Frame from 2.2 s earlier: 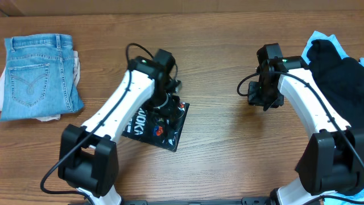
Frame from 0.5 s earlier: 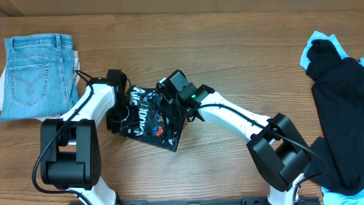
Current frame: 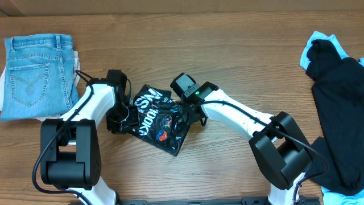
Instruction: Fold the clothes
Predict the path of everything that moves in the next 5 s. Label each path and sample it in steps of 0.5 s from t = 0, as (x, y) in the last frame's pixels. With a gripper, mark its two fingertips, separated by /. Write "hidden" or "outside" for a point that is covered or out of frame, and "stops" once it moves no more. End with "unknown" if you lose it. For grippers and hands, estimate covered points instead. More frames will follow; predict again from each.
black printed shirt: (162, 119) (162, 119) (162, 119) (162, 119) (161, 119) (160, 116) (160, 108) (159, 108) (159, 108) (149, 104) (105, 81)
robot's left gripper: (126, 132)/(138, 129) (126, 132)/(138, 129) (126, 132)/(138, 128) (125, 132)/(139, 128) (125, 132)/(138, 128) (125, 118)/(138, 115) (113, 98)/(128, 92) (112, 86)/(132, 80) (124, 92)/(137, 87) (132, 90)/(132, 90) (92, 59)/(92, 59)
robot's right gripper: (193, 116)/(196, 115) (192, 118)/(202, 113) (175, 116)/(187, 110) (182, 123)/(182, 123) (192, 128)/(197, 127) (206, 109)/(212, 108) (232, 93)/(242, 92) (237, 91)/(247, 91) stops

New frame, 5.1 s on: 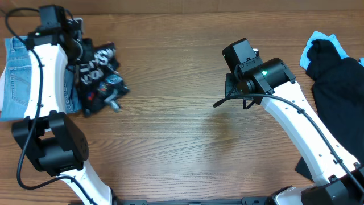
black printed shirt: (100, 78) (67, 66) (43, 65) (37, 71) stops
robot's left gripper: (86, 56)/(86, 56) (35, 48)/(36, 48) outside outside/(0, 57) (18, 57)/(42, 48) (91, 69)/(120, 67) (79, 87)/(113, 83) (69, 116)/(108, 114) (80, 145)/(116, 142) (81, 148)/(117, 145) (81, 148)/(117, 146)
robot's right gripper: (236, 90)/(247, 90) (236, 90)/(247, 90) (236, 90)/(247, 90) (235, 89)/(248, 89) (210, 65)/(240, 66) (237, 48)/(266, 52) (248, 70)/(278, 75) (266, 95)/(299, 99) (266, 113)/(298, 118) (265, 118)/(297, 122) (264, 111)/(298, 107)

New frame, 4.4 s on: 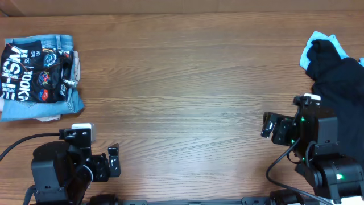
robot's left gripper: (81, 148)/(117, 145) (81, 148)/(117, 146) (81, 148)/(117, 146) (81, 148)/(117, 146) (81, 148)/(117, 146) (81, 148)/(117, 146) (84, 134)/(119, 133) (83, 118)/(117, 115) (89, 122)/(120, 119) stops
robot's right gripper: (265, 118)/(297, 122) (265, 111)/(299, 108) (263, 113)/(296, 108) (254, 118)/(285, 113) stops

